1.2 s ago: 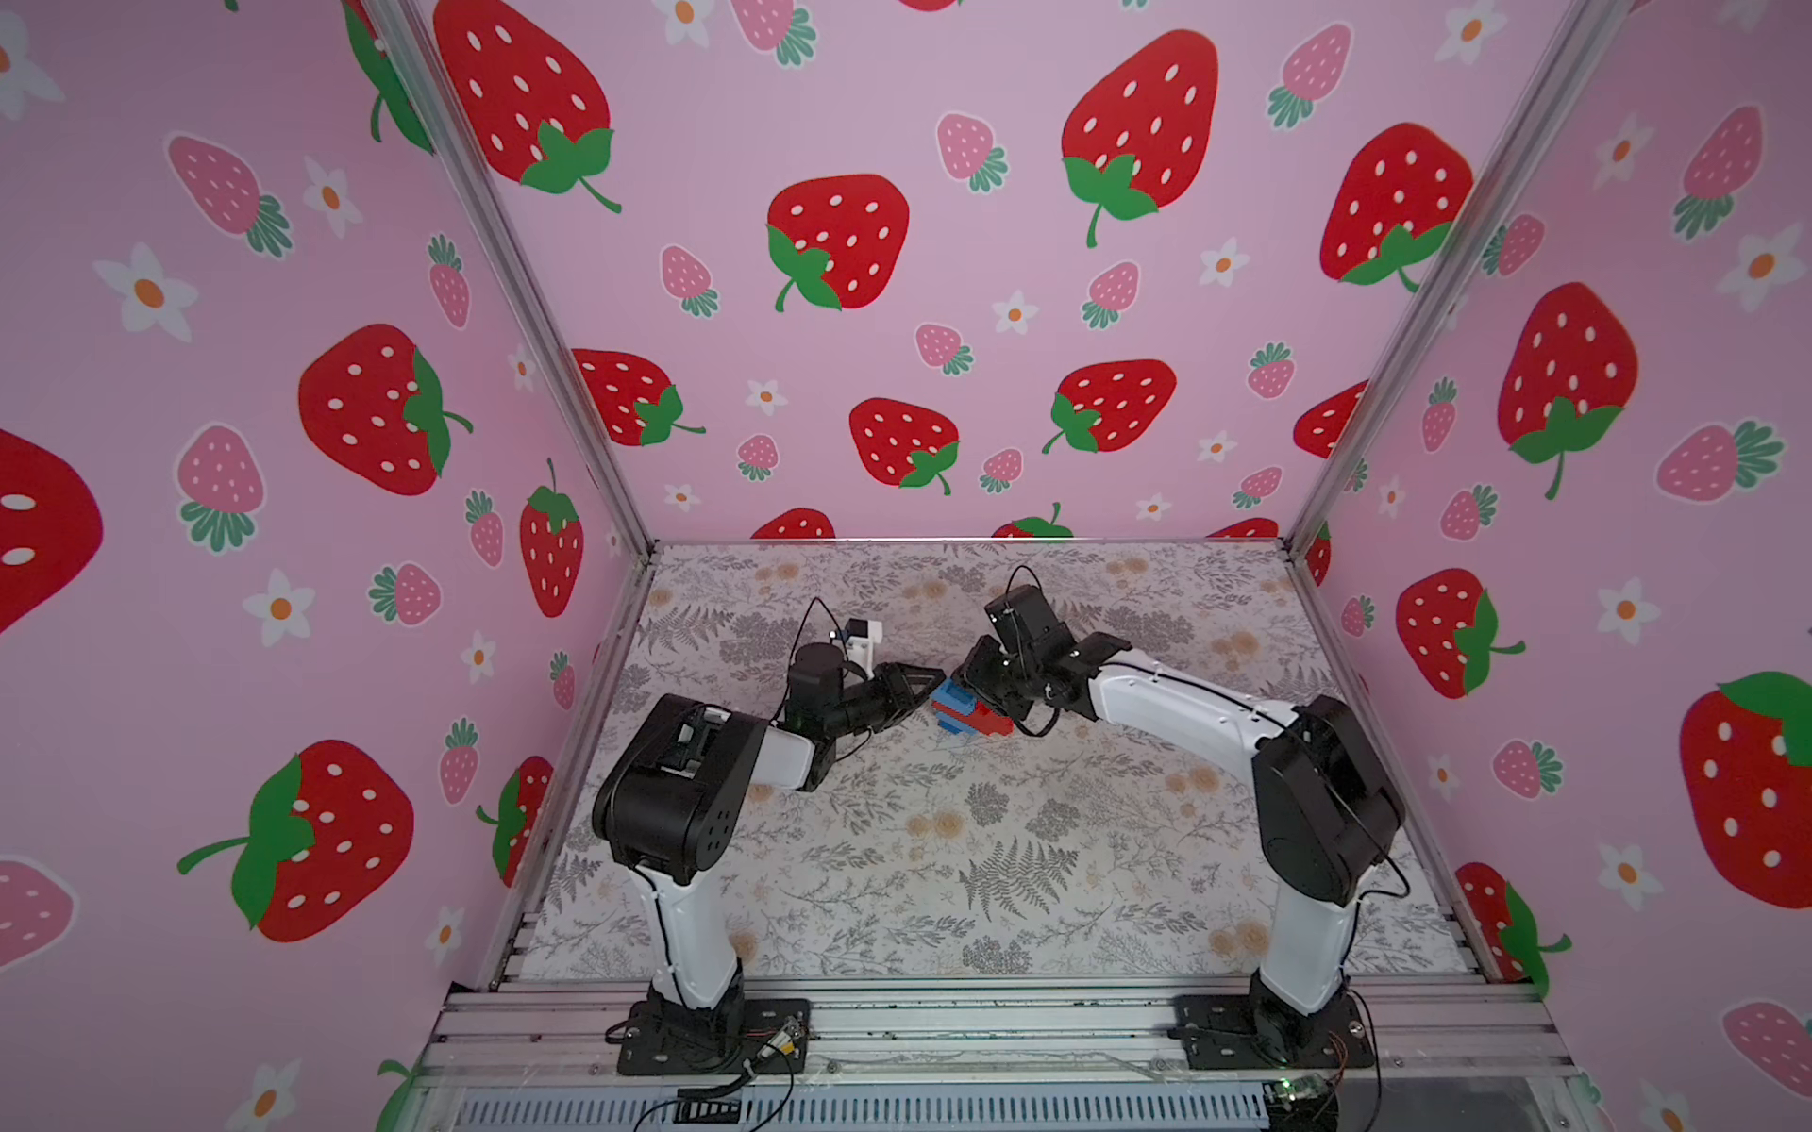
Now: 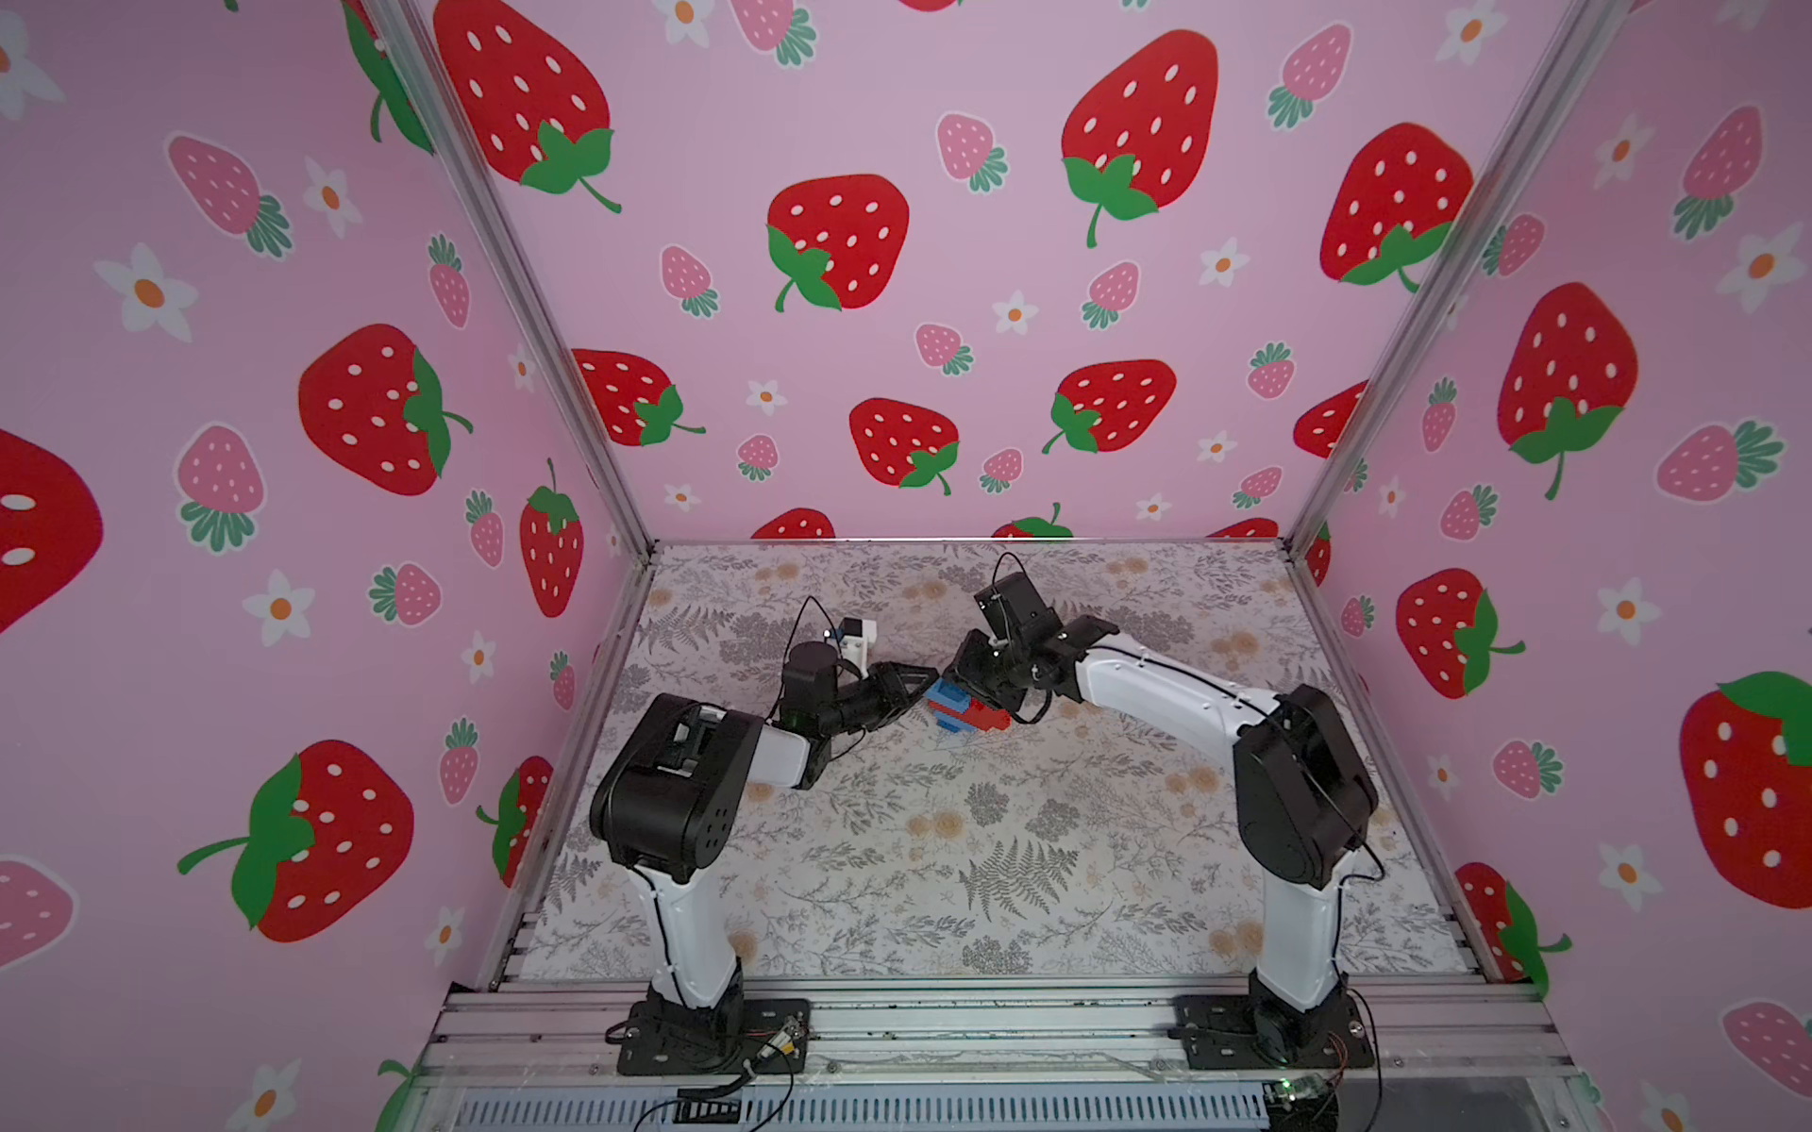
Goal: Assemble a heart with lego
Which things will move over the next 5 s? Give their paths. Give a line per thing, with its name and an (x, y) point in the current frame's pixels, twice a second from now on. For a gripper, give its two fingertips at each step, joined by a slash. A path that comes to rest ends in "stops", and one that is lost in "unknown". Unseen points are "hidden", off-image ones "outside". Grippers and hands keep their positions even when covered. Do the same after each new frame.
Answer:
robot's right gripper: (943, 676)/(961, 688) (937, 677)/(956, 687) (936, 677)/(955, 686) (948, 671)/(979, 685) (957, 678)/(985, 689) (950, 677)/(977, 687) (950, 679)/(972, 684) (950, 675)/(980, 680) (995, 700)/(1033, 685) (983, 717)/(1004, 692) (974, 719)/(983, 704)

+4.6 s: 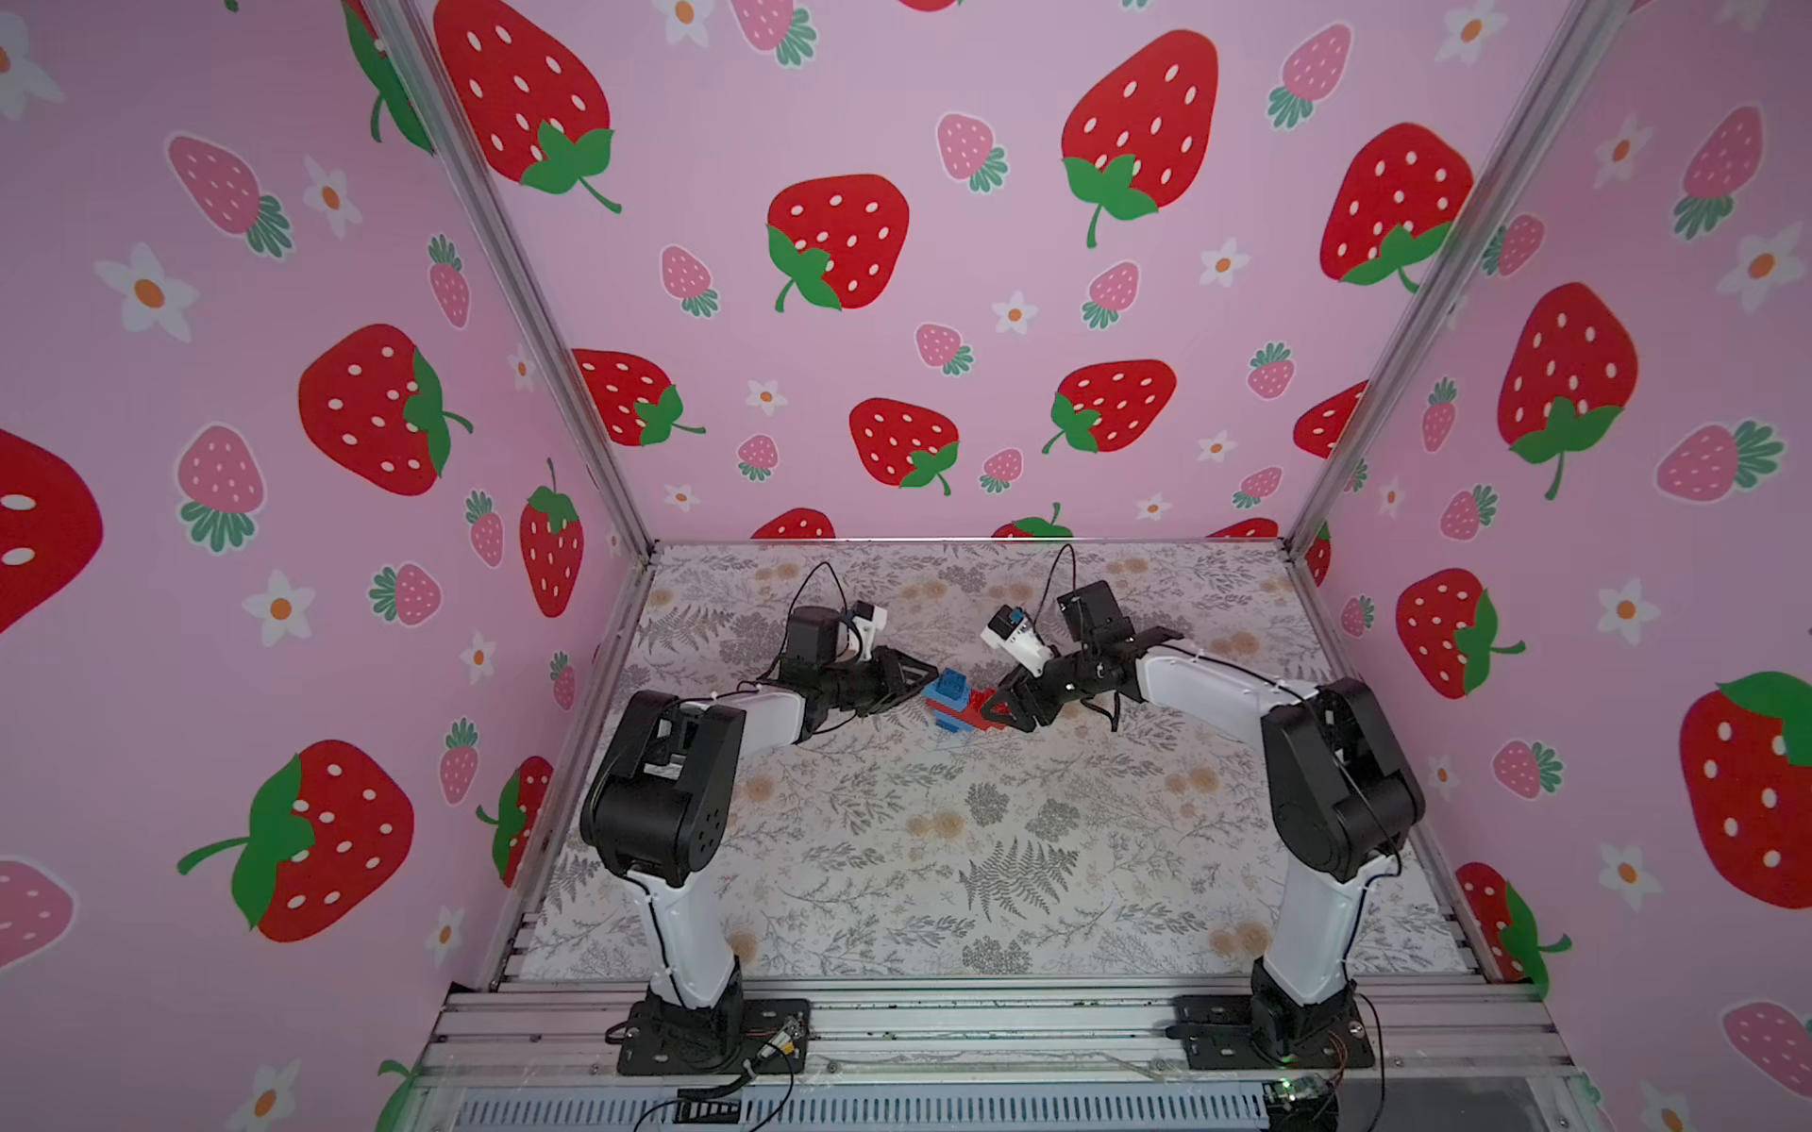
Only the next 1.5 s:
red and blue lego assembly: (963, 702) (969, 716) (976, 730) (985, 744)
robot's left gripper: (927, 682)/(935, 676) (924, 682)/(934, 675) (865, 677)/(912, 653) (692, 687)/(757, 658)
robot's right gripper: (981, 715)/(998, 690) (973, 720)/(982, 705) (991, 737)/(1010, 741) (1176, 655)/(1238, 669)

